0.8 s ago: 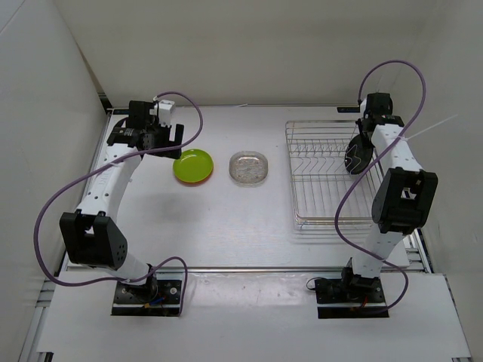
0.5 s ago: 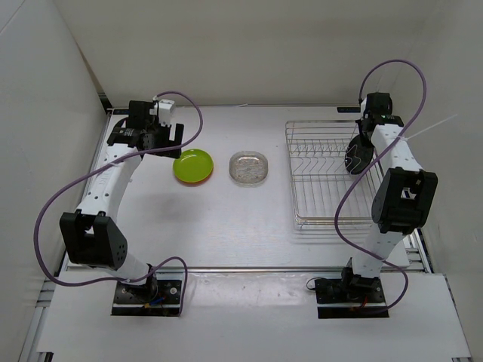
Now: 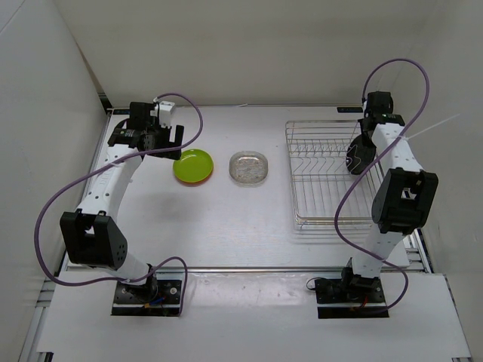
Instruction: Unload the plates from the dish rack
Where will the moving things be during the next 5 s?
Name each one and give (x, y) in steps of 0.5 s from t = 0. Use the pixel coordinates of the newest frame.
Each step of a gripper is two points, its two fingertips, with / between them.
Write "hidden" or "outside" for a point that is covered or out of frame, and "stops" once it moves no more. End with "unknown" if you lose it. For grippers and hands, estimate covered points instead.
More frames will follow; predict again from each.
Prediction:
black round plate: (361, 154) (370, 148) (366, 135) (322, 139) (299, 149) (302, 143) (299, 144) (296, 146) (267, 141) (201, 152) (192, 154)
robot's left gripper: (156, 149)/(180, 154) (156, 151)/(180, 156) (157, 153)/(181, 158) (187, 149)/(207, 157) (249, 143)/(263, 158) (256, 142)/(270, 156) (260, 139)/(274, 153) (273, 143)/(276, 145) (256, 141)/(257, 141) (177, 156)/(178, 156) (178, 159)/(179, 159)
robot's right gripper: (377, 146)/(377, 146) (391, 138)/(391, 138) (388, 126)/(388, 126) (348, 126)/(348, 126) (317, 136)/(317, 136) (322, 132)/(322, 132) (321, 130)/(321, 130) (317, 134)/(317, 134) (309, 141)/(328, 130) (317, 137)/(341, 128) (318, 136)/(343, 128)

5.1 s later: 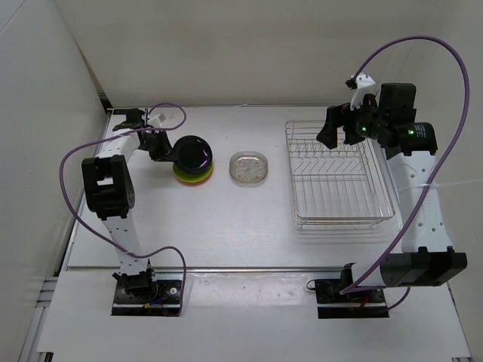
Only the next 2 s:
black round plate: (192, 155) (189, 160) (190, 164) stops
robot's left gripper: (177, 160)/(178, 160) (175, 165)/(175, 165) (171, 163)/(179, 160) (170, 164)/(184, 159) (162, 162)/(181, 157)

